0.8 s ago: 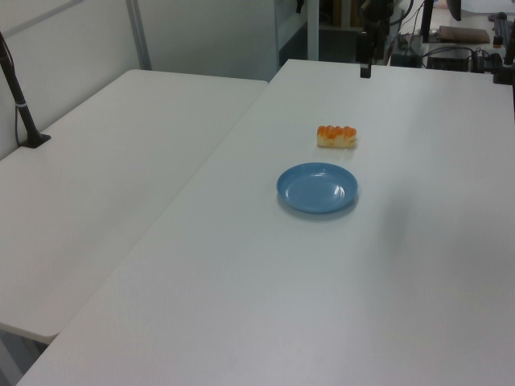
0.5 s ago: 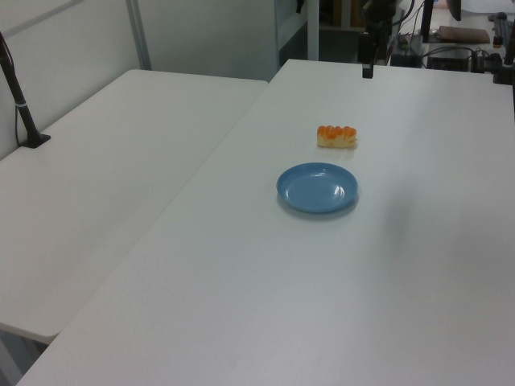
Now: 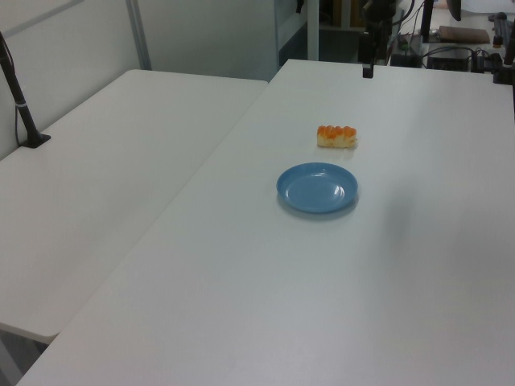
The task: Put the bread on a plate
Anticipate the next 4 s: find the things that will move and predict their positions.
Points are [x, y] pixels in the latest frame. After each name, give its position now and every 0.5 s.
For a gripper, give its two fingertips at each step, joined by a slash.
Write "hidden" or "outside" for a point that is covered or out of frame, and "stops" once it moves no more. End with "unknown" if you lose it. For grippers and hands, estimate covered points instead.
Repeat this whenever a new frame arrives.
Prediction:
bread loaf with orange top: [337, 137] [337, 137] [337, 137] [337, 137] [334, 136] [325, 154] [313, 184] stops
gripper: [381, 60]/[368, 77] [376, 60]/[368, 77] [359, 93]/[350, 110] [343, 128]/[336, 145] [328, 136]/[324, 144] [321, 157]/[315, 167] [313, 183]/[303, 194] [311, 172]/[295, 191] [339, 121]/[327, 141]

